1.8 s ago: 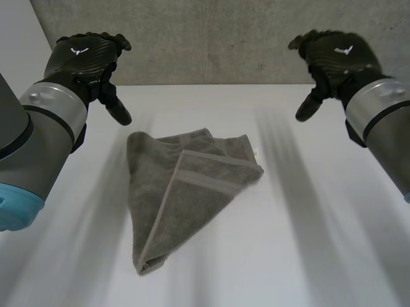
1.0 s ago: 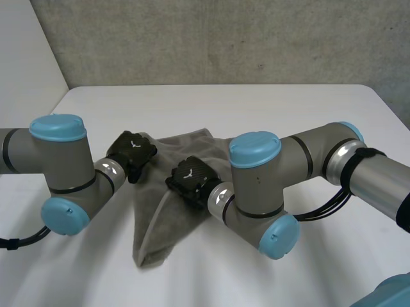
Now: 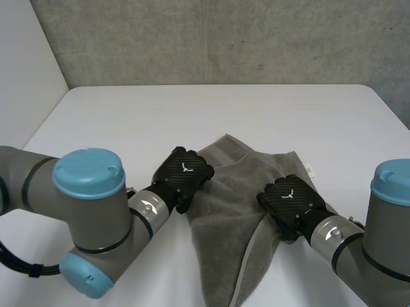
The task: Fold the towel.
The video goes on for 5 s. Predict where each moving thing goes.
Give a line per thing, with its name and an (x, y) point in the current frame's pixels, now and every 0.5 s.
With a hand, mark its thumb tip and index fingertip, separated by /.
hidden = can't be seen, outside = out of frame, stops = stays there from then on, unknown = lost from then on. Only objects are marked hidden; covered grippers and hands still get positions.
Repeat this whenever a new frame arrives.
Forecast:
gray towel: (248, 209) (249, 207) (250, 207) (250, 207) (248, 209) (247, 210) (250, 208) (224, 204) (197, 199) (201, 194) (203, 194)
left robot hand: (184, 209)/(210, 174) (213, 232)/(245, 201) (201, 216)/(229, 179) (221, 236)/(249, 201) (163, 239)/(185, 198) (167, 229)/(190, 179) (190, 222)/(213, 183) (181, 187)/(199, 155) (162, 159)/(176, 123) (139, 184)/(155, 126) (152, 209)/(164, 172)
right robot hand: (283, 233)/(261, 201) (303, 221)/(284, 190) (313, 208)/(293, 174) (313, 209)/(294, 174) (313, 207)/(294, 174) (311, 207)/(290, 175) (317, 196)/(297, 162) (285, 180)/(268, 149) (255, 166)/(243, 140) (274, 170)/(265, 143) (273, 177)/(264, 151)

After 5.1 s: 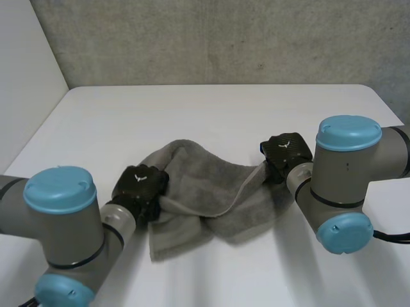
gray towel: (203, 194) (215, 46) (195, 133) (202, 148) (206, 157) (206, 157) (207, 157) (209, 156) (210, 156) (211, 155) (211, 161)
left robot hand: (155, 214)/(165, 182) outside (147, 152)/(160, 122) (141, 175)/(155, 145) (131, 186)/(144, 154) (117, 181)/(132, 144) (112, 180)/(129, 141) (119, 188)/(137, 147) (123, 189)/(140, 152) (124, 177)/(132, 154) (118, 175)/(127, 154)
right robot hand: (272, 178)/(263, 152) outside (273, 147)/(259, 120) (294, 169)/(278, 136) (306, 186)/(286, 149) (300, 185)/(282, 157) (299, 185)/(284, 161) (308, 185)/(296, 161) (313, 185)/(304, 161) (313, 186)/(303, 162) (322, 184)/(309, 159)

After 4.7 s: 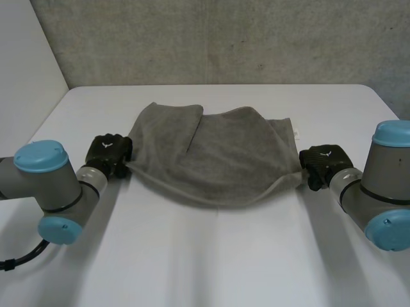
gray towel: (211, 155) (211, 165) (212, 175) (213, 175) (213, 173) (214, 171) (214, 170) (214, 169) (234, 170) (251, 174) (230, 176)
left robot hand: (124, 173)/(129, 155) (114, 176)/(125, 153) (104, 180)/(120, 151) (105, 180)/(119, 141) (107, 179)/(120, 130) (110, 178)/(120, 118) (111, 181)/(120, 121) (112, 184)/(121, 123) (112, 186)/(121, 125) (113, 186)/(122, 125) (121, 186)/(133, 123)
right robot hand: (313, 187)/(303, 162) (327, 182)/(312, 156) (341, 176)/(322, 151) (331, 174)/(311, 142) (314, 172)/(296, 133) (297, 170)/(280, 124) (311, 180)/(296, 140) (324, 190)/(312, 155) (359, 189)/(348, 159) (324, 171)/(310, 144) (239, 176)/(220, 142)

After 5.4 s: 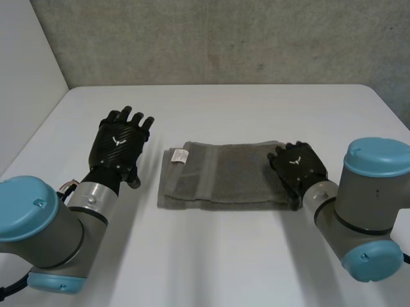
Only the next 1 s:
gray towel: (229, 176) (226, 173) (198, 176)
left robot hand: (136, 185)/(151, 120) (135, 178)/(149, 112) (129, 114)/(124, 31)
right robot hand: (294, 207)/(270, 157) (297, 164)/(279, 134) (192, 187)/(164, 141)

